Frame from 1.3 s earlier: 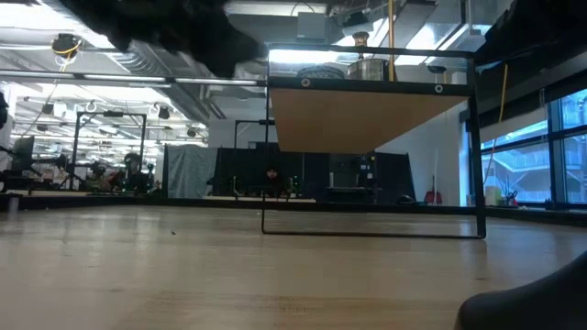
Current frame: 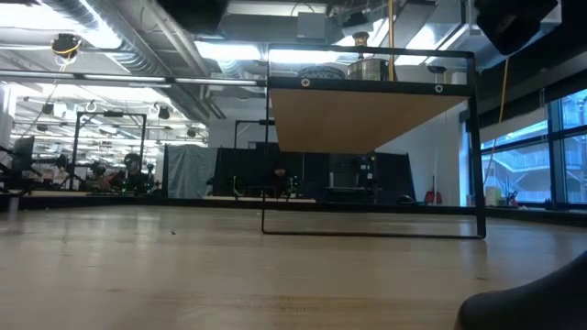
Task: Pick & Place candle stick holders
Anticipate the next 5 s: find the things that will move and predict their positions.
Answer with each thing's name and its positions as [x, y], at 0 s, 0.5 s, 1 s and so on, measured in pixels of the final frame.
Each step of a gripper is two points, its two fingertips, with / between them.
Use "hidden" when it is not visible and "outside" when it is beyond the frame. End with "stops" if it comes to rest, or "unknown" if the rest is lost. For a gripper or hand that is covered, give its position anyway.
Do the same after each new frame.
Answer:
black candlestick holder: [543, 299] [543, 299] [543, 299] [543, 299] [543, 299] [544, 299] [530, 279] [436, 164] [343, 49] [306, 12] [305, 24]

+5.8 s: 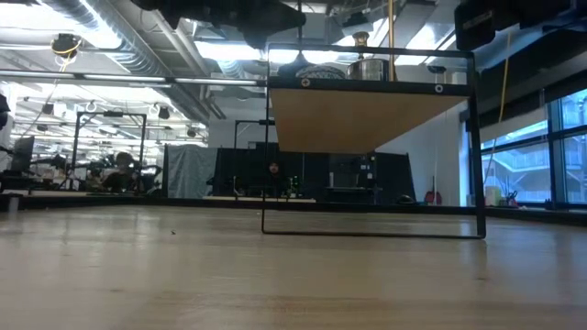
black candlestick holder: [300, 33] [297, 40] [303, 49] [306, 53] [310, 56] stops
robot's left gripper: [302, 20]/[302, 19] [300, 32]/[300, 32] [305, 47]/[305, 47] [307, 47]/[307, 47] [313, 56]/[313, 55] [313, 58]/[313, 58] [313, 61]/[313, 60] [313, 63]/[313, 62] [312, 70]/[312, 67] [311, 73]/[310, 64] [288, 69]/[285, 53]

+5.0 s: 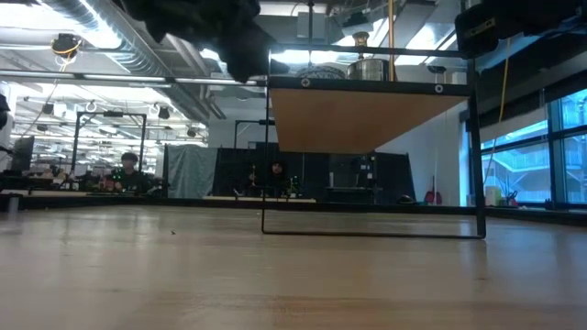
robot's left gripper: [288, 69]/[285, 53] [276, 15]/outside outside outside outside outside outside outside outside outside outside
robot's right gripper: outside outside outside outside outside outside outside outside [481, 19]/[481, 20] [464, 41]/[464, 41] [461, 50]/[461, 50]

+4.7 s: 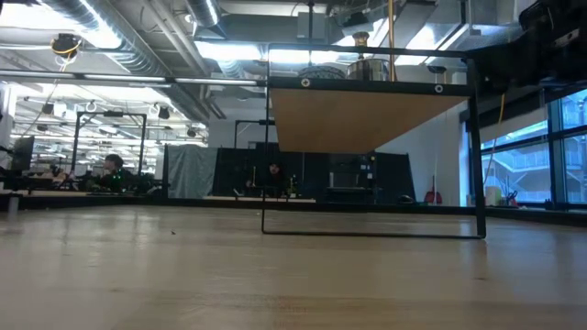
robot's left gripper: outside outside outside outside outside [185, 32]/[185, 32] [170, 39]/[170, 39] [152, 35]/[152, 35] [139, 35]/[139, 35] [141, 74]/[141, 73] [138, 98]/[138, 98]
robot's right gripper: [461, 46]/[461, 46] [459, 63]/[459, 63] [457, 68]/[457, 68] stops

